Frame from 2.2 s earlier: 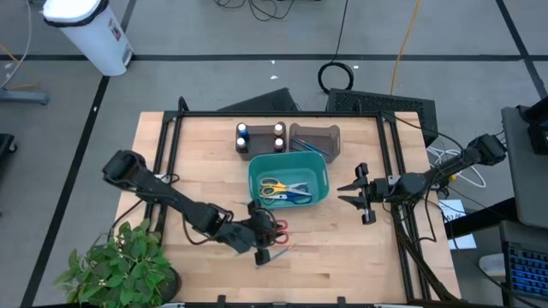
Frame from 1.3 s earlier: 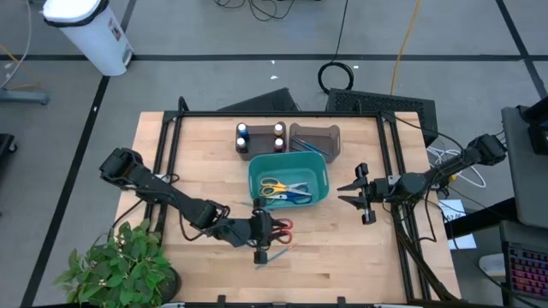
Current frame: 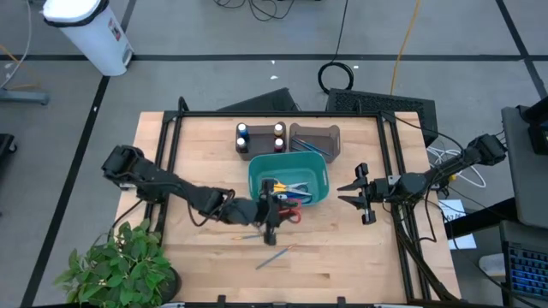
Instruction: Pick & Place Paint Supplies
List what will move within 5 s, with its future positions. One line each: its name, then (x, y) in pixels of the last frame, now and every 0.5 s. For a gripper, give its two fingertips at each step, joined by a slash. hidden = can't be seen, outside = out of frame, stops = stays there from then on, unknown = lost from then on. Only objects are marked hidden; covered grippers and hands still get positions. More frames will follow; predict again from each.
red-handled scissors: (279, 212) (282, 203) (284, 193) (287, 184) (287, 188) stops
robot's left gripper: (296, 207)/(297, 214) (302, 183)/(302, 190) (302, 168)/(302, 174) (303, 174)/(304, 180) (302, 177)/(303, 182) (302, 178)/(302, 184) (300, 174)/(302, 183) (294, 167)/(296, 179) (251, 174)/(253, 185) (234, 185)/(236, 194) (237, 193)/(239, 203)

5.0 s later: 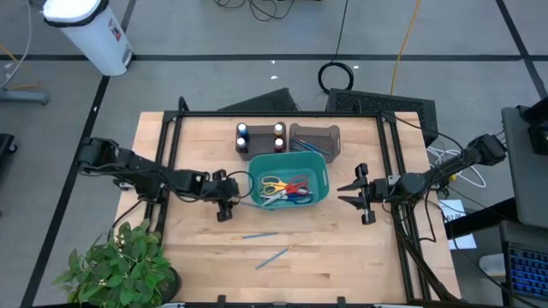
blue paintbrush: (253, 205) (253, 205) (253, 205) (255, 209) (259, 220) (267, 219) (279, 210) (289, 210) stops
robot's left gripper: (237, 193)/(239, 203) (237, 197)/(237, 206) (236, 202)/(236, 205) (235, 209)/(235, 210) (239, 221)/(239, 221) (259, 225)/(259, 225) (268, 210)/(268, 210) (281, 211)/(281, 211) stops
robot's right gripper: (339, 195)/(338, 189) (339, 195)/(338, 189) (339, 195)/(338, 189) (339, 195)/(338, 189) (339, 195)/(338, 189) (339, 195)/(338, 189) (336, 197)/(335, 189) (314, 212)/(312, 196) (301, 216)/(300, 202) (301, 213)/(300, 206) (301, 210)/(301, 209)

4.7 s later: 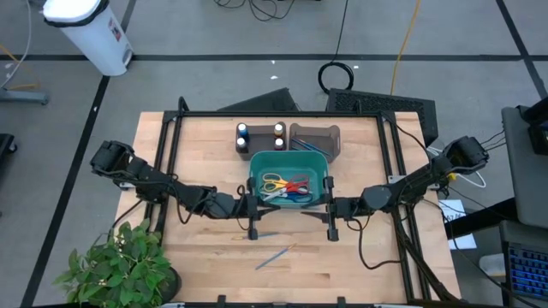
blue paintbrush: (291, 209) (291, 209) (292, 210) (295, 181) (300, 143) (306, 135) (309, 141) (313, 146) stops
robot's left gripper: (280, 208)/(280, 208) (280, 208)/(280, 209) (271, 193)/(273, 205) (264, 190)/(266, 204) (263, 189)/(265, 203) (265, 180)/(267, 194) (267, 181)/(268, 195) (266, 181)/(268, 194) (266, 182)/(268, 195) (257, 220)/(255, 232) (244, 229)/(243, 242)
robot's right gripper: (301, 212)/(300, 208) (301, 210)/(301, 210) (306, 207)/(306, 206) (309, 184)/(309, 184) (310, 141)/(310, 141) (311, 128)/(311, 128) (306, 128)/(307, 127) (307, 127)/(311, 121) (309, 152)/(310, 146) (327, 223)/(322, 214) (341, 240)/(335, 230)

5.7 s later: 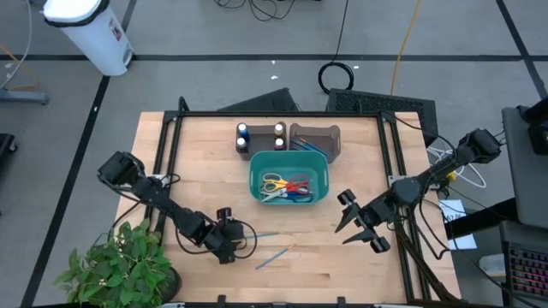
blue paintbrush: (256, 235) (256, 238) (254, 234) (258, 232) (257, 223) (258, 213) (261, 207) (268, 214) (268, 216) (271, 221) (271, 224)
robot's left gripper: (239, 231)/(240, 242) (237, 238)/(237, 239) (238, 236)/(238, 237) (243, 233)/(243, 233) (245, 224)/(245, 224) (247, 212)/(247, 212) (252, 210)/(252, 210) (261, 215)/(261, 215) (263, 217)/(263, 217) (262, 222)/(263, 224) (262, 229)/(263, 236)
robot's right gripper: (343, 242)/(337, 232) (343, 242)/(336, 232) (342, 242)/(336, 233) (342, 242)/(336, 233) (340, 243)/(334, 234) (320, 210)/(319, 200) (303, 199)/(304, 190) (291, 211)/(291, 195) (290, 219)/(289, 206) stops

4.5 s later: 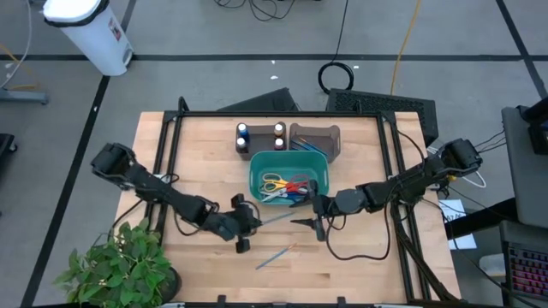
robot's left gripper: (262, 222)/(263, 224) (262, 229)/(263, 236) (258, 232)/(259, 233) (257, 235)/(257, 235) (253, 229)/(253, 229) (254, 228)/(254, 228) (256, 229)/(256, 229) (256, 229)/(256, 229) (256, 229)/(256, 229) (256, 229)/(256, 230) (260, 228)/(261, 234)
robot's right gripper: (290, 220)/(289, 207) (290, 220)/(289, 207) (290, 220)/(289, 207) (291, 220)/(289, 207) (293, 228)/(290, 213) (284, 229)/(282, 212) (281, 226)/(279, 213) (283, 223)/(282, 216) (283, 225)/(282, 223) stops

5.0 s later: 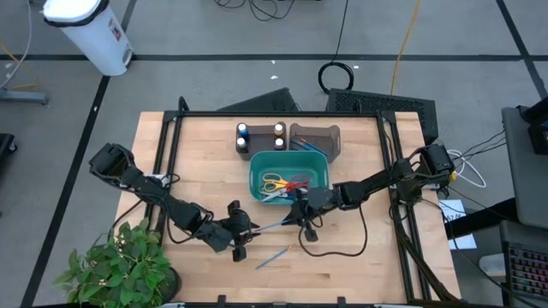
blue paintbrush: (268, 227) (278, 214) (290, 206) (300, 191) (309, 165) (319, 139) (317, 138) (316, 142) stops
robot's left gripper: (260, 228)/(261, 234) (257, 223)/(257, 233) (257, 223)/(258, 232) (257, 223)/(258, 232) (262, 216)/(262, 225) (264, 201)/(265, 211) (265, 188)/(266, 197) stops
robot's right gripper: (281, 224)/(281, 224) (290, 212)/(290, 212) (301, 205)/(301, 205) (312, 198)/(312, 198) (316, 177)/(316, 177) (328, 144)/(328, 144) (333, 142)/(333, 142) (324, 143)/(324, 143) (322, 145)/(325, 140) (324, 145)/(328, 136) (307, 207)/(305, 196)

